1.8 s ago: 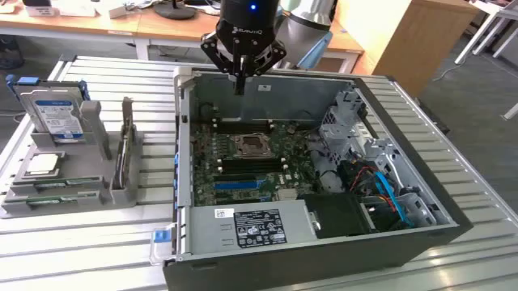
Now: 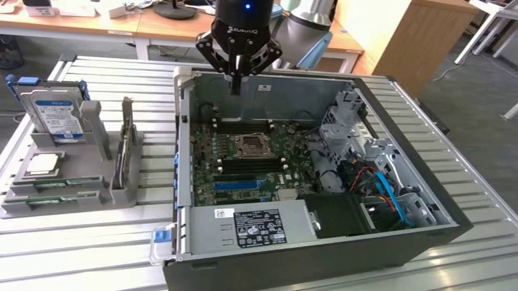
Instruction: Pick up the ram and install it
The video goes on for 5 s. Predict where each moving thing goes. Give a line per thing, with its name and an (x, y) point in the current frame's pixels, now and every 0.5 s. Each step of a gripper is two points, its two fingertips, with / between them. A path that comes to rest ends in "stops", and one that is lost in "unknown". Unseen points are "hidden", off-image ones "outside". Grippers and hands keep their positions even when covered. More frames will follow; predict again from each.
black Robotiq gripper: (233, 95)/(238, 95) (227, 95)/(232, 95) (222, 94)/(227, 94) (216, 94)/(221, 94) (208, 93)/(213, 93) (202, 93)/(207, 93) (195, 93)/(200, 93) (189, 92)/(194, 92) (182, 92)/(188, 92) (175, 92)/(181, 92) (168, 92)/(174, 92)

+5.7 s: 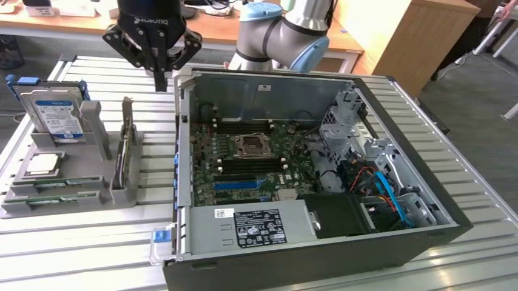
black Robotiq gripper: (159, 91)/(164, 91) (151, 91)/(157, 91) (144, 91)/(150, 91) (136, 91)/(141, 91) (127, 90)/(133, 90) (118, 90)/(124, 90) (109, 90)/(114, 90) (99, 89)/(105, 89) (89, 89)/(96, 89) (80, 89)/(86, 89) (71, 88)/(78, 88)

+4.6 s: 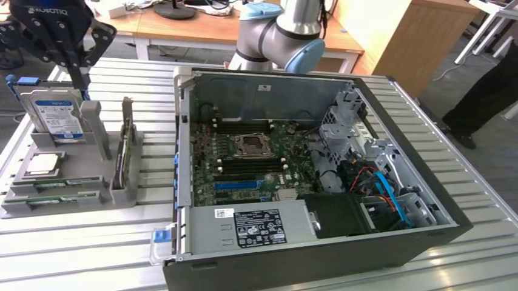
black Robotiq gripper: (78, 89)/(84, 89) (70, 88)/(76, 88) (60, 88)/(67, 88) (51, 88)/(58, 88) (42, 87)/(49, 87) (35, 87)/(42, 87) (28, 87)/(35, 87) (24, 86)/(31, 86) stops

